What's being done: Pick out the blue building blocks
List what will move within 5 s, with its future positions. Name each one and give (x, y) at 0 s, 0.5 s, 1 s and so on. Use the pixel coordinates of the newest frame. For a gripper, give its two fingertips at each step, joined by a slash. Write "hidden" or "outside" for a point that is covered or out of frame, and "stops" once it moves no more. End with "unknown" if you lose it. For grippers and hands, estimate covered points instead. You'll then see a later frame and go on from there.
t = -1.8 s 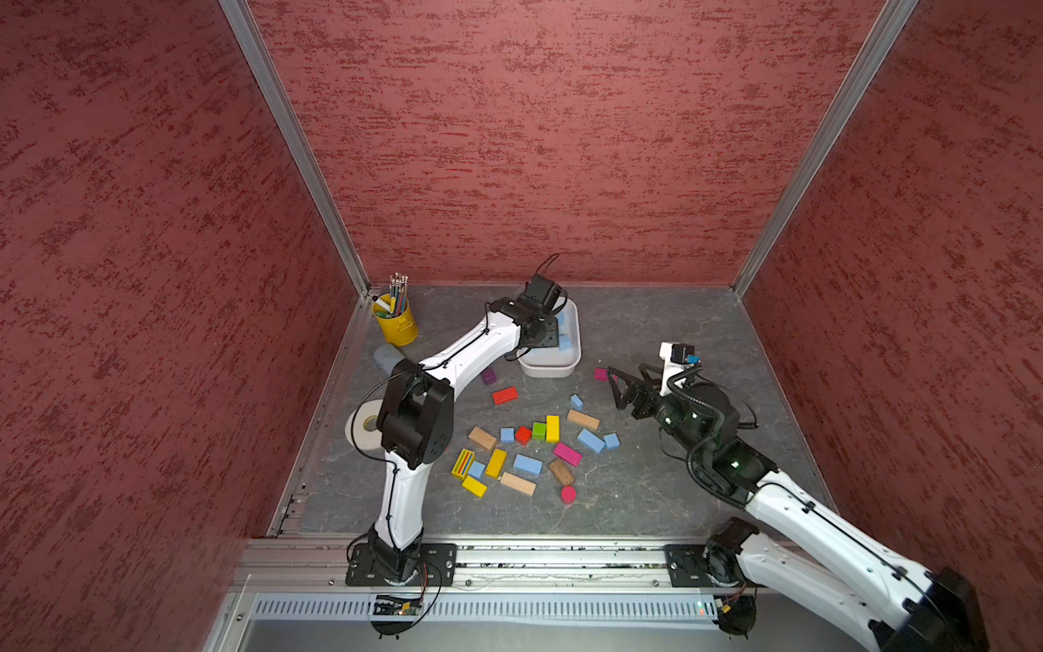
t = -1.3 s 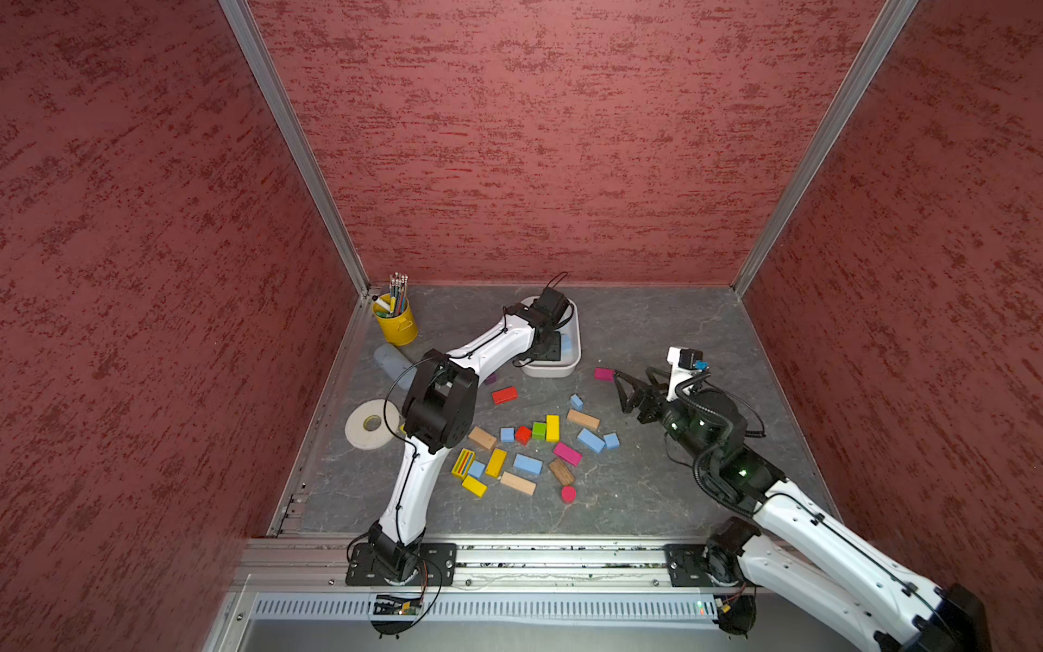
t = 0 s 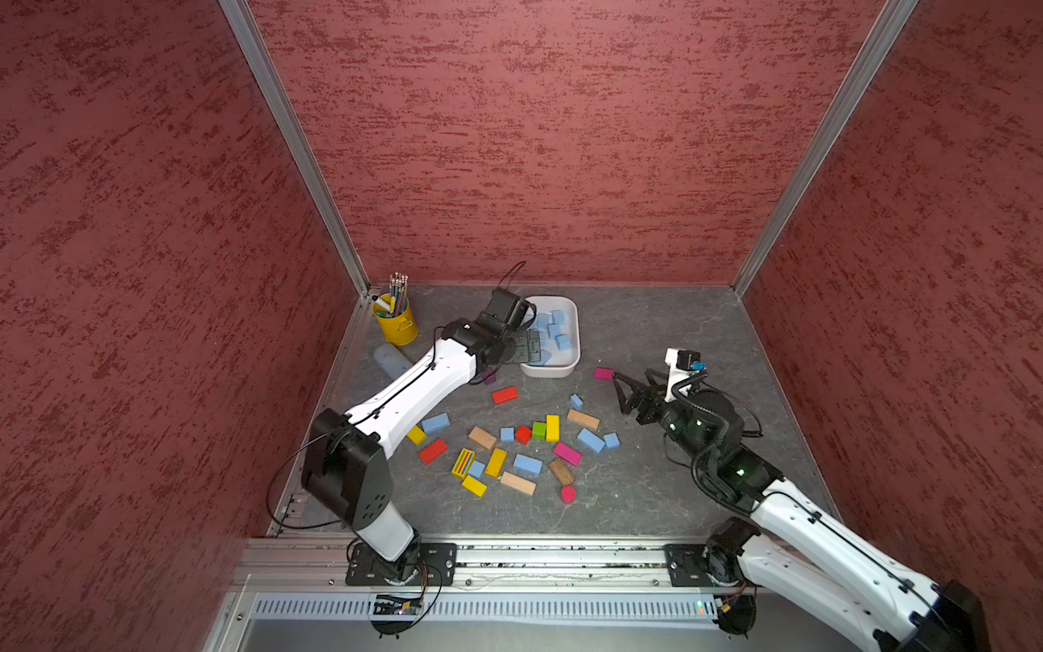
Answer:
robot's left gripper: (491, 348)/(532, 346) (431, 404)/(473, 393) (415, 428)/(455, 410) (418, 429)/(456, 411) (419, 428)/(456, 412) (426, 428)/(458, 414) (433, 425)/(457, 414) (437, 424)/(460, 413) (466, 372)/(490, 363) (508, 346)/(532, 342) (527, 347)/(549, 344)

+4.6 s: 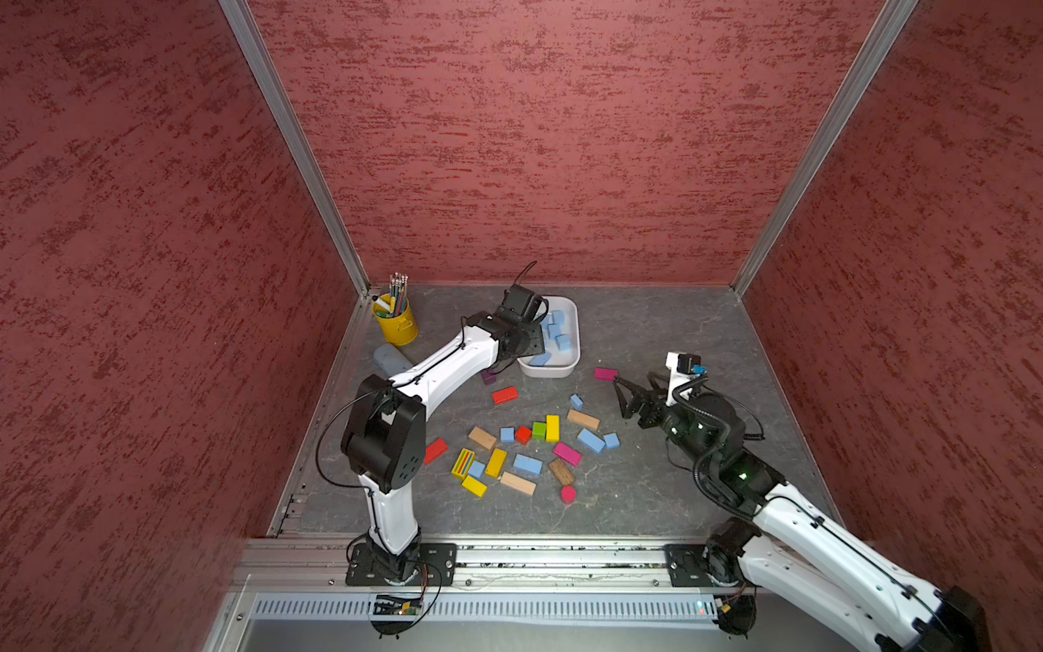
robot's left gripper: (514, 345)/(538, 341) (528, 347)/(551, 345) (528, 351)/(553, 349) (523, 350)/(557, 348) (516, 349)/(555, 349) (495, 367)/(534, 369) (483, 374)/(522, 386) (484, 392)/(520, 409) (476, 397)/(514, 413) stops
robot's right gripper: (615, 379)/(648, 375) (621, 382)/(655, 378) (622, 383)/(656, 380) (622, 384)/(656, 381) (619, 386)/(652, 383) (615, 388)/(648, 388) (598, 393)/(630, 393) (592, 411)/(622, 411) (581, 429)/(602, 425) (578, 433)/(595, 429) (584, 440)/(598, 436)

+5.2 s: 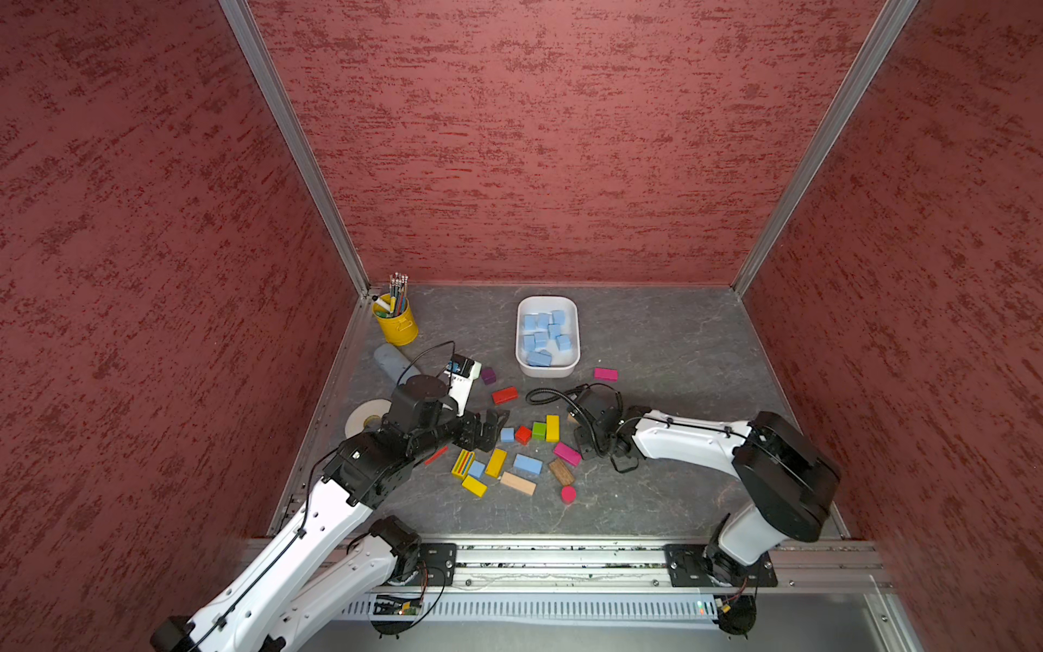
robot's right gripper: (582, 441)/(593, 437) (578, 437)/(588, 433) (545, 375)/(556, 372) (541, 350)/(551, 348) (552, 349)/(561, 347) (552, 352)/(561, 351) (548, 333)/(558, 332) (550, 336)/(559, 335) (545, 334)/(561, 333) (541, 306)/(563, 306) (552, 342)/(577, 340)

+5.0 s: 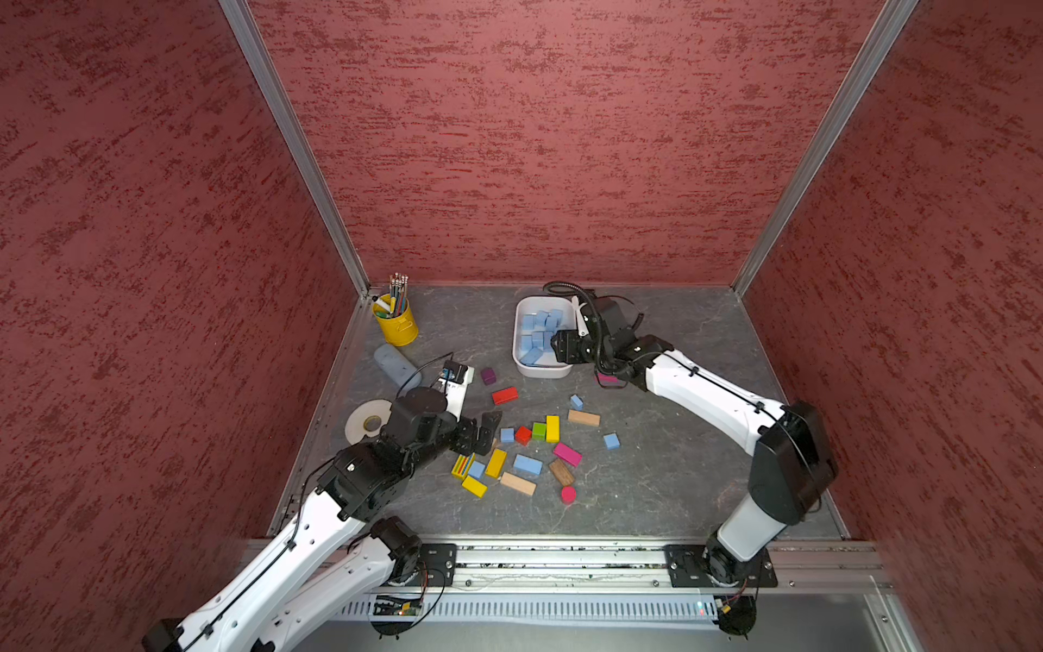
light blue rectangular block: (528, 465) (528, 465) (528, 465) (528, 465) (528, 465) hidden (526, 460) (520, 443) (521, 414) (517, 381) hidden
robot's right gripper: (552, 342)/(577, 340) (550, 394)/(575, 386) (528, 436)/(547, 421) (522, 462)/(536, 447) (524, 471)/(536, 456) (524, 472)/(532, 462) (522, 466)/(530, 457) (516, 453)/(524, 444) (516, 419)/(525, 412) (517, 369)/(528, 366) (540, 339)/(550, 339)

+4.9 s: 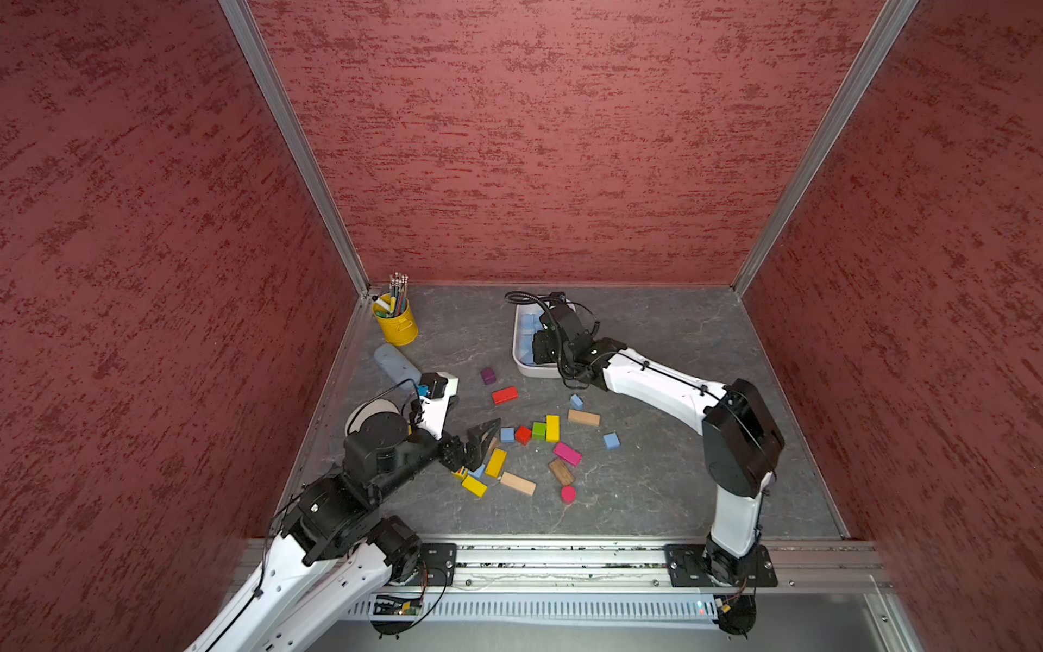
robot's right gripper: (537, 339)/(548, 338) (548, 335)/(557, 335) (548, 335)/(557, 335) (547, 337)/(557, 337) (541, 332)/(558, 333) (554, 315)/(579, 317) (582, 365)/(609, 365) (577, 392)/(598, 390) (566, 400)/(582, 397) (573, 403)/(580, 401) (571, 392)/(576, 391)

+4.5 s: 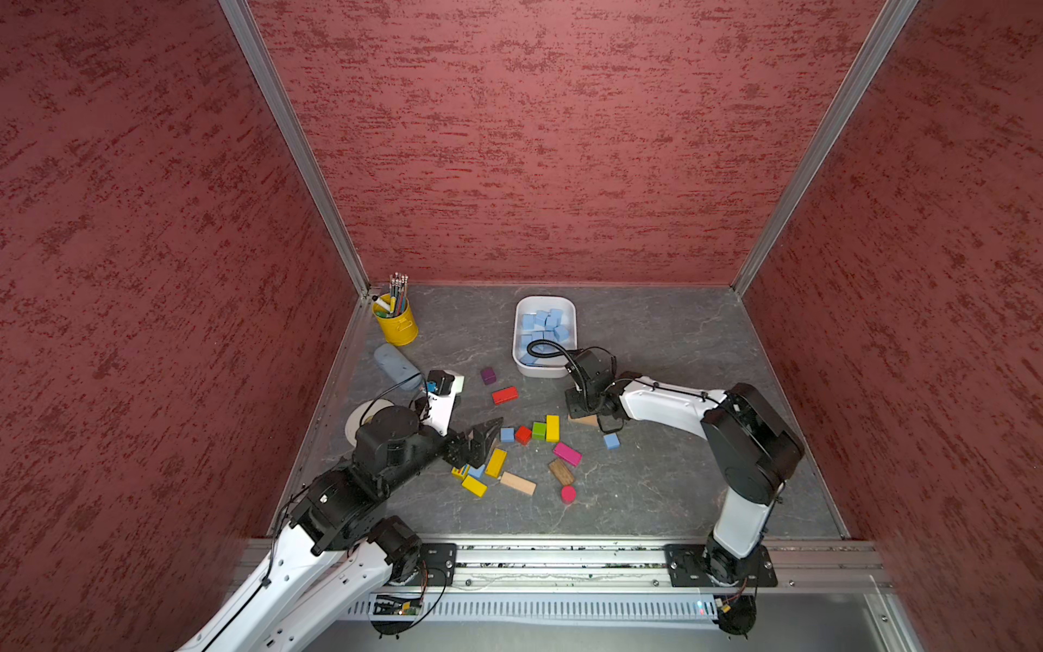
robot's right gripper: (573, 403)/(580, 401) (571, 392)/(576, 391) (547, 338)/(553, 337) (552, 352)/(557, 351) (553, 357)/(557, 356) (550, 353)/(563, 350) (551, 343)/(573, 339) (571, 361)/(599, 358) (592, 391)/(623, 389) (606, 421)/(634, 421) (602, 436)/(628, 435)

